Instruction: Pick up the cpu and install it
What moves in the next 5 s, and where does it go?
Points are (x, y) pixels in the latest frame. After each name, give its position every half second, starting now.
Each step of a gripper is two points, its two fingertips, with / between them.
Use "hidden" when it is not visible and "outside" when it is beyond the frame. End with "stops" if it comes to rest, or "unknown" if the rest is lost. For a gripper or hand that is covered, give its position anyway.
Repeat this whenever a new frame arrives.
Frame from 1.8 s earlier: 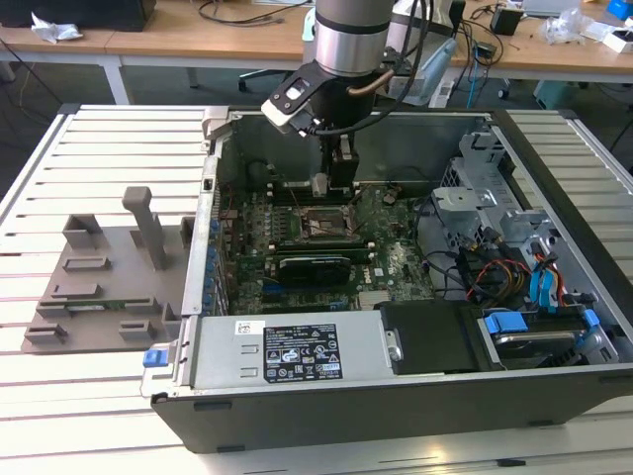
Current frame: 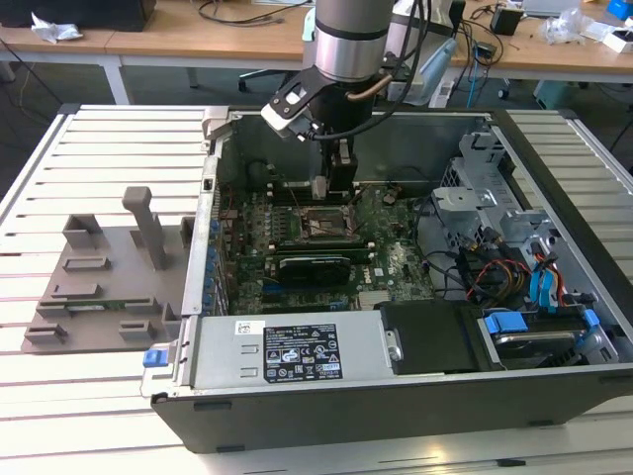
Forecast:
silver CPU chip: (327, 187) (327, 190) (327, 193) (326, 195) (326, 197) (326, 200) (325, 203) (325, 209) (325, 215) stops
gripper: (332, 202)/(328, 180) (332, 204)/(328, 183) (331, 208)/(327, 187) (331, 210)/(327, 189) (330, 212)/(326, 191) (330, 214)/(326, 193) (329, 218)/(326, 197) (328, 224)/(325, 204) (329, 234)/(326, 213) stops

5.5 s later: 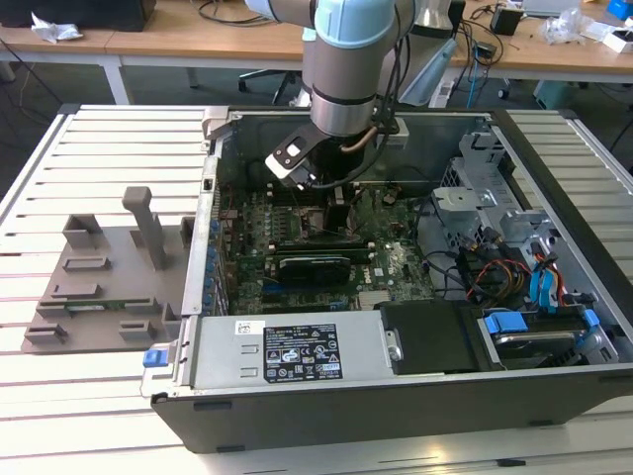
gripper: (329, 233)/(325, 209) (329, 235)/(325, 211) (328, 236)/(325, 212) (328, 234)/(324, 210) (328, 235)/(325, 211) (329, 235)/(325, 211) (329, 236)/(325, 212) (329, 236)/(325, 212) (329, 234)/(325, 210) (328, 229)/(326, 217) (324, 225)/(324, 222)

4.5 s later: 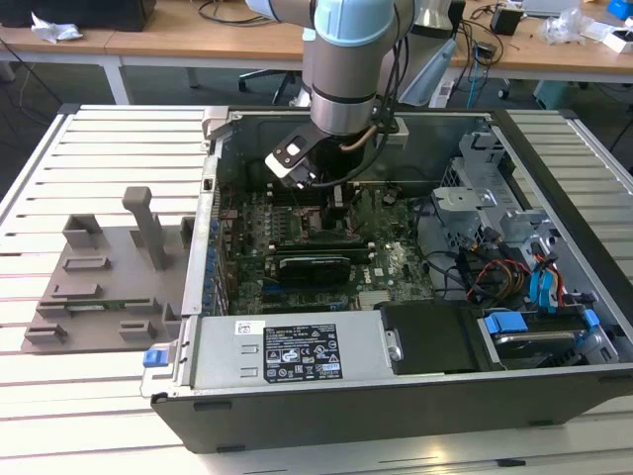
gripper: (328, 229)/(326, 217) (324, 225)/(324, 222) (321, 222)/(321, 222) (323, 223)/(323, 222) (327, 222)/(327, 222) (328, 219)/(328, 218) (329, 212)/(329, 211) (330, 203)/(330, 203) (331, 194)/(331, 194) (332, 186)/(332, 185) (333, 176)/(333, 175)

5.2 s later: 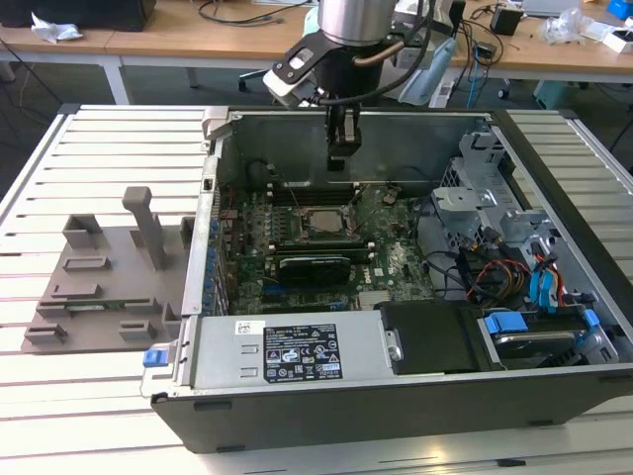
gripper: (334, 171)/(334, 171) (335, 161)/(335, 160) (337, 149)/(337, 148) (338, 139)/(338, 138) (338, 138)/(338, 138) (338, 138)/(338, 138) (339, 138)/(339, 138) (349, 138)/(349, 138) (363, 138)/(363, 138) (374, 139)/(374, 138) (382, 139)/(382, 139)

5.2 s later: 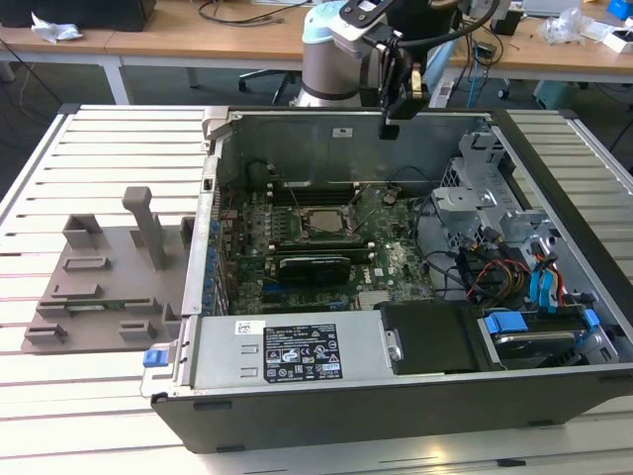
gripper: (386, 140)/(386, 139) (394, 140)/(394, 139) (400, 143)/(400, 142) (401, 147)/(401, 147) (403, 154)/(403, 154) (401, 163)/(400, 163) (399, 170)/(399, 169) (397, 178)/(397, 177) (395, 185)/(395, 185) (394, 190)/(394, 190) (392, 196)/(392, 196)

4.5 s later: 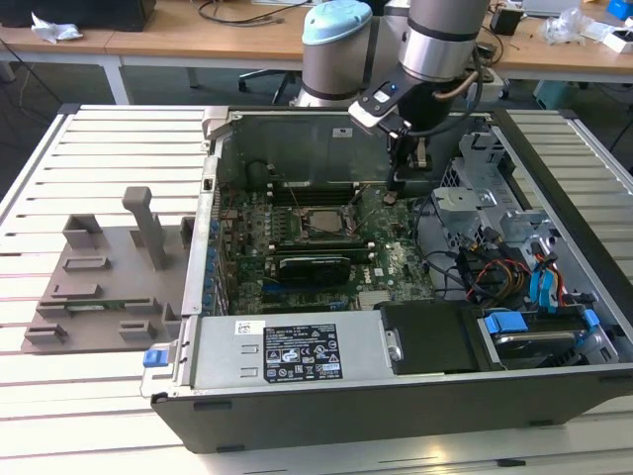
metal CPU socket retention plate: (364, 210) (364, 210) (363, 209) (362, 209) (355, 207) (345, 208) (332, 216) (326, 220) stops
gripper: (394, 190)/(394, 190) (392, 196)/(392, 196) (390, 203)/(390, 202) (383, 204)/(383, 204) (376, 204)/(376, 204) (366, 204)/(366, 204) (359, 204)/(359, 204) (352, 205)/(351, 204) (345, 205)/(345, 204) (339, 207)/(339, 207) (333, 211)/(333, 211)

